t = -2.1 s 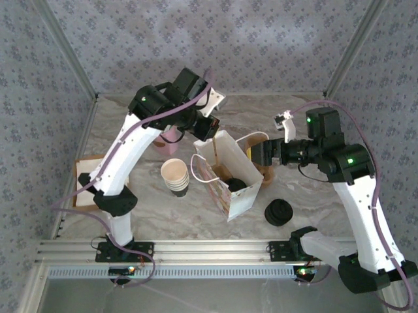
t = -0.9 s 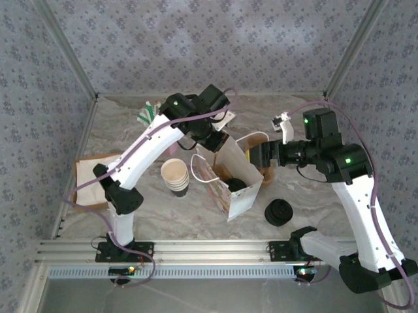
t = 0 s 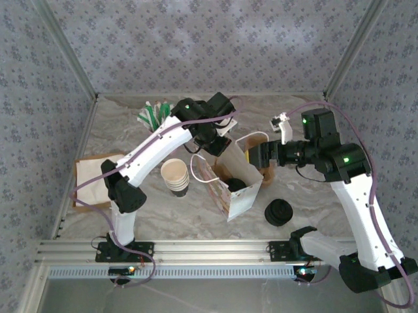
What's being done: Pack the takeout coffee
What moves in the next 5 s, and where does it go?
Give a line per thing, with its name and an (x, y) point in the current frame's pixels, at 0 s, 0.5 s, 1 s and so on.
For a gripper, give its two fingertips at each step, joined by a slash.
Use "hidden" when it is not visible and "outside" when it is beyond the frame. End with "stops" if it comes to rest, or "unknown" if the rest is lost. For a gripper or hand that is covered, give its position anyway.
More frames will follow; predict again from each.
robot's left gripper: (219, 151)/(219, 151) (216, 150)/(222, 153) (214, 148)/(224, 154) (209, 143)/(227, 154) (207, 139)/(229, 153) (207, 125)/(230, 140) (196, 111)/(220, 123) (172, 108)/(198, 113) (136, 120)/(162, 114) (102, 150)/(124, 133) (92, 178)/(105, 157)
robot's right gripper: (246, 155)/(261, 152) (245, 156)/(260, 153) (245, 156)/(260, 153) (245, 155)/(261, 152) (245, 152)/(261, 149) (241, 140)/(258, 138) (233, 122)/(248, 122) (223, 108)/(237, 111) (215, 103)/(227, 107) (192, 108)/(205, 110) (173, 123)/(187, 120)

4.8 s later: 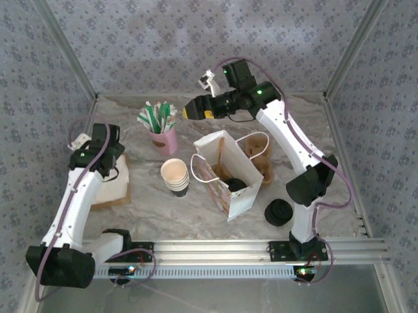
robot's left gripper: (94, 169)/(110, 148) (90, 185)/(101, 166) (95, 186)/(106, 172) (99, 178)/(107, 168) (98, 181)/(107, 169) (101, 182)/(108, 173) (102, 178)/(105, 173) (100, 176)/(103, 172) (100, 175)/(103, 172) (99, 172)/(99, 172) (97, 170)/(97, 170)
robot's right gripper: (184, 116)/(198, 115) (162, 136)/(177, 130) (159, 141)/(175, 134) (153, 147)/(169, 139) stops

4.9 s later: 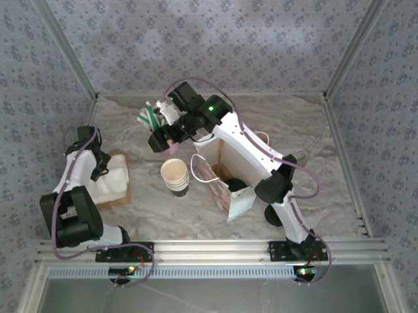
white paper napkin: (103, 177) (103, 175) (102, 175) (99, 170) (106, 150) (128, 130) (161, 120) (188, 121) (215, 122) (222, 125) (222, 127)
robot's left gripper: (97, 170)/(97, 170) (94, 167)/(94, 167) (92, 167)/(92, 167) (90, 161)/(90, 161) (96, 144)/(96, 144) (119, 127)/(119, 127) (158, 114)/(158, 114) (196, 109)/(196, 109) (216, 114)/(216, 114) (224, 118)/(224, 118) (228, 112)/(228, 112)
robot's right gripper: (152, 148)/(168, 140) (152, 148)/(168, 140) (152, 149)/(168, 141) (154, 153)/(169, 145) (157, 148)/(172, 139) (166, 140)/(180, 128) (193, 133)/(207, 119) (212, 130)/(224, 112) (220, 122)/(233, 106) (223, 119)/(236, 107) (222, 124)/(232, 112)

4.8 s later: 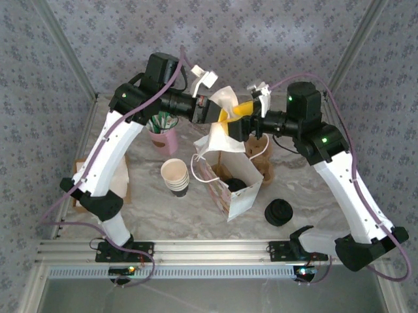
white paper napkin: (223, 127) (221, 127) (219, 127) (219, 128) (223, 129) (225, 137) (226, 143) (225, 146) (224, 150) (222, 153) (221, 155)
robot's left gripper: (226, 117)/(226, 117) (231, 110)/(231, 110) (234, 108)/(234, 108) (232, 106)/(235, 105) (220, 105)/(234, 105) (189, 112)/(208, 116) (178, 132)/(198, 136) (175, 138)/(194, 144) (174, 139)/(194, 146) (173, 139)/(193, 146) (171, 139)/(191, 146)
robot's right gripper: (223, 123)/(234, 111) (219, 127)/(227, 116) (219, 125)/(225, 118) (223, 120)/(223, 120) (227, 124)/(227, 123) (230, 134)/(230, 134) (226, 144)/(227, 143) (223, 149)/(224, 148) (222, 154)/(223, 153) (220, 158)/(220, 157) (217, 163)/(218, 162)

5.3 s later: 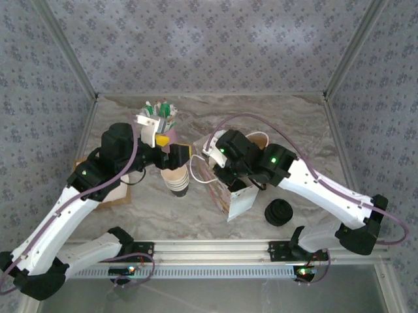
robot's left gripper: (170, 140)/(190, 147) (169, 141)/(189, 148) (169, 141)/(189, 149) (169, 141)/(189, 148) (169, 141)/(189, 148) (169, 142)/(190, 149) (169, 142)/(190, 149) (169, 142)/(190, 149) (173, 138)/(193, 145) (182, 130)/(200, 137) (172, 127)/(193, 134)
robot's right gripper: (217, 167)/(218, 166) (219, 170)/(219, 169) (220, 165)/(221, 164) (216, 164)/(217, 163) (213, 163)/(216, 161) (210, 163)/(218, 158) (211, 161)/(216, 158) (209, 162)/(217, 157) (213, 154)/(225, 147) (221, 143)/(240, 132) (229, 136)/(251, 126)

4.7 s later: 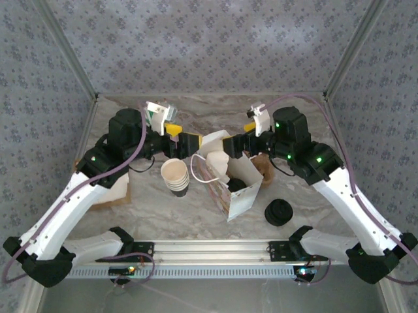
robot's left gripper: (182, 129)/(201, 137) (154, 130)/(177, 136) (117, 150)/(145, 146) (107, 161)/(130, 151) (106, 168)/(128, 160) (113, 159)/(136, 155) (118, 155)/(140, 153) (119, 147)/(141, 145) stops
robot's right gripper: (223, 140)/(244, 129) (245, 132)/(269, 124) (281, 136)/(310, 137) (292, 143)/(318, 150) (303, 148)/(325, 160) (301, 147)/(323, 157) (283, 151)/(306, 154) (283, 144)/(306, 146) (283, 147)/(306, 150) stops

